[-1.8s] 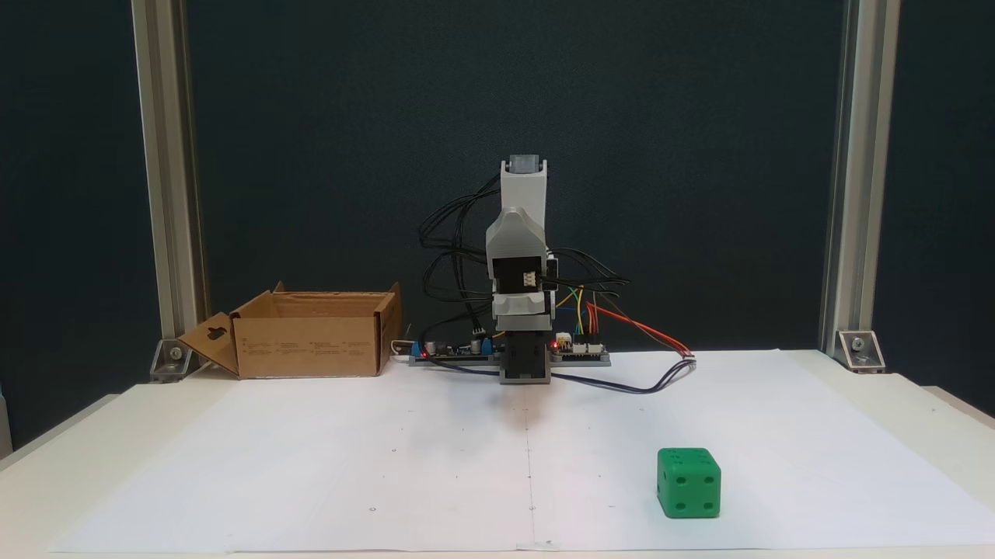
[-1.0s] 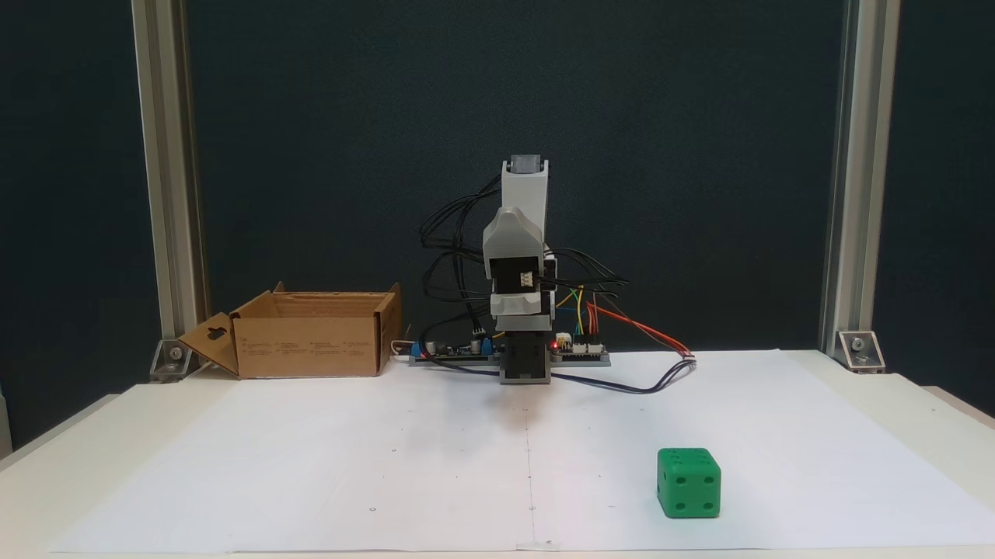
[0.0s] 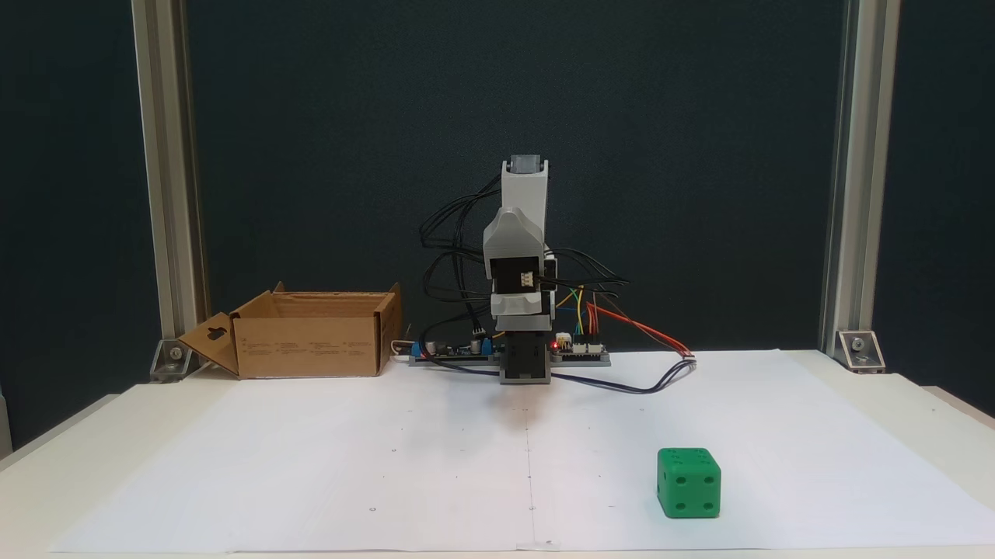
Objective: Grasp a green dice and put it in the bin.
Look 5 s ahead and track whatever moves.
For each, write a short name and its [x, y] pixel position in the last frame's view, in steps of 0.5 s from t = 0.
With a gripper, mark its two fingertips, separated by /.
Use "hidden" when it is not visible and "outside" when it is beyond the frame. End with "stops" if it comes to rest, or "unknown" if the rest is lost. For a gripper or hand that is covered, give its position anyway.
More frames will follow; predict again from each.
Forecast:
gripper: [513, 227]/[519, 295] [510, 244]/[517, 312] [501, 149]/[511, 220] [558, 298]/[562, 302] [634, 268]/[626, 277] [663, 294]/[652, 296] [674, 331]/[666, 328] [675, 344]/[670, 341] [699, 386]/[690, 372] [697, 424]/[689, 401] [694, 442]/[686, 415]

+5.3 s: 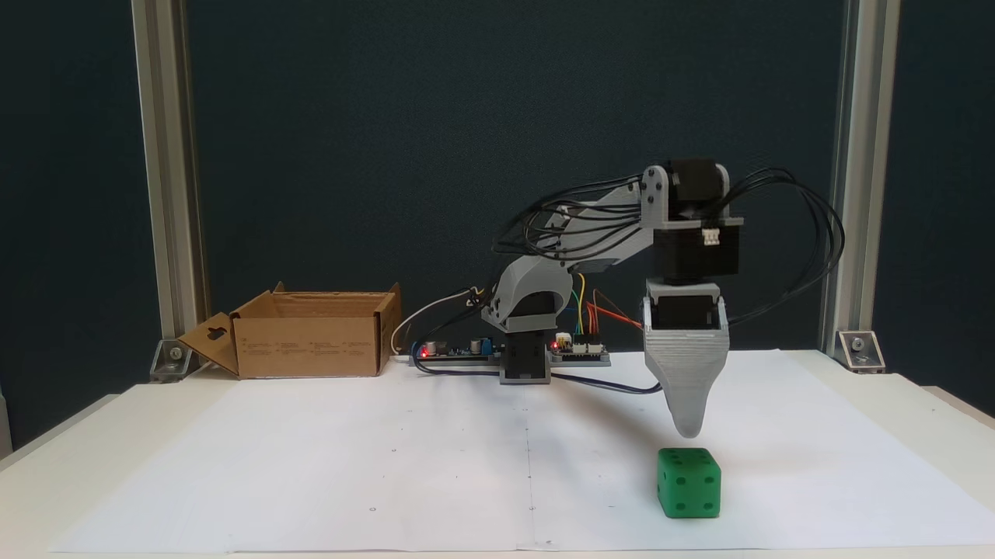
green dice: [689, 483] [689, 483] [689, 483] [689, 483] [689, 483] [689, 483] [688, 483] [687, 483] [684, 473] [682, 463] [665, 323]
gripper: [693, 449]/[685, 420] [689, 473]/[683, 438] [686, 491]/[680, 452] [684, 508]/[678, 466] [685, 511]/[679, 468] [691, 518]/[683, 473] [690, 529]/[683, 484] [691, 539]/[684, 495] [685, 524]/[682, 503] [679, 513]/[677, 491] [683, 346]/[681, 345]

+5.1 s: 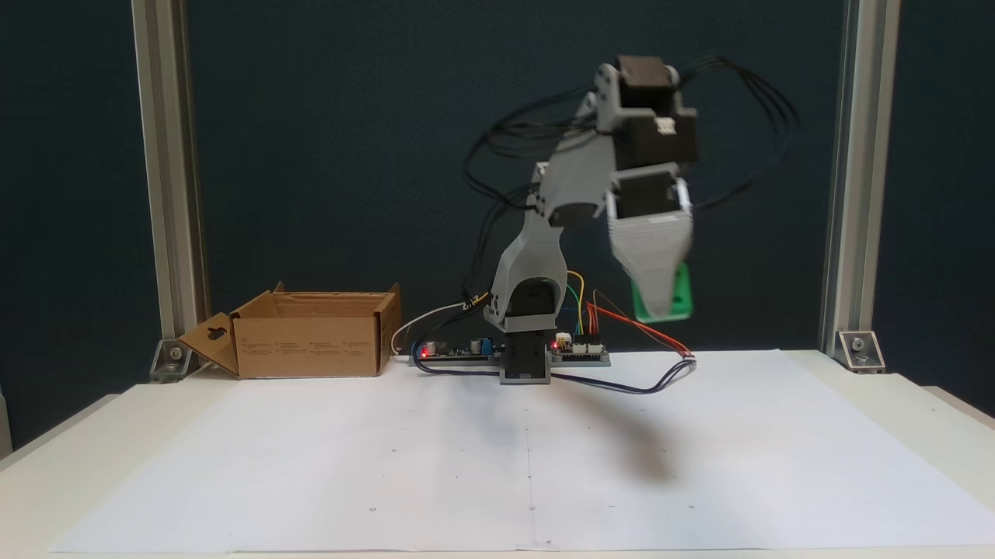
green dice: [661, 289] [509, 267] [406, 289] [355, 285] [324, 296] [306, 303] hidden hidden hidden hidden hidden
gripper: [661, 327]/[661, 327] [475, 290]/[495, 289] [358, 309]/[384, 311] [317, 278]/[341, 286] [301, 305]/[322, 313] [285, 299]/[309, 310] [252, 258]/[277, 275] [216, 218]/[254, 252] [381, 217]/[407, 268] [576, 238]/[564, 293] [547, 300]/[540, 355]

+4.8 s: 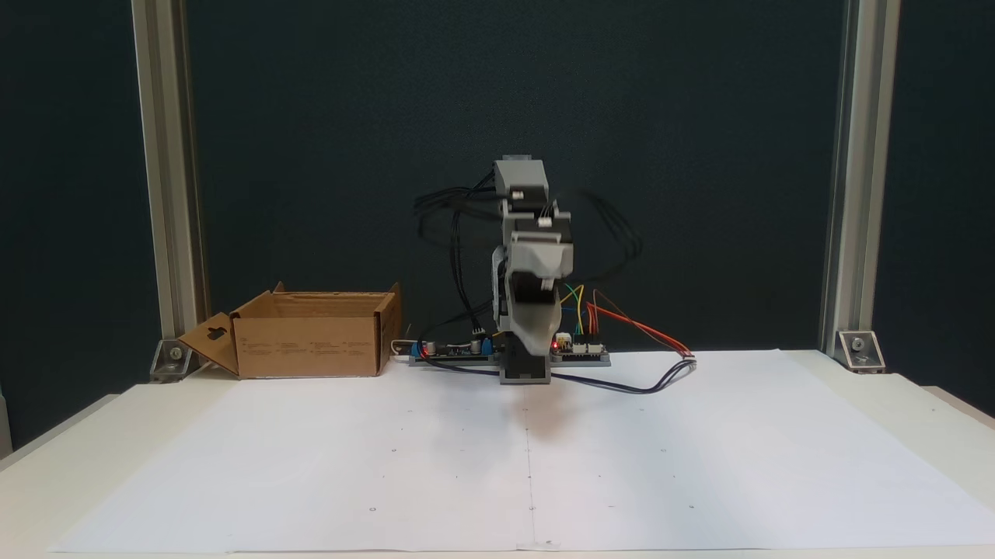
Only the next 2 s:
gripper: [561, 276]/[551, 333] [531, 273]/[527, 337] [521, 222]/[517, 290] [520, 231]/[516, 298] [521, 231]/[517, 298]

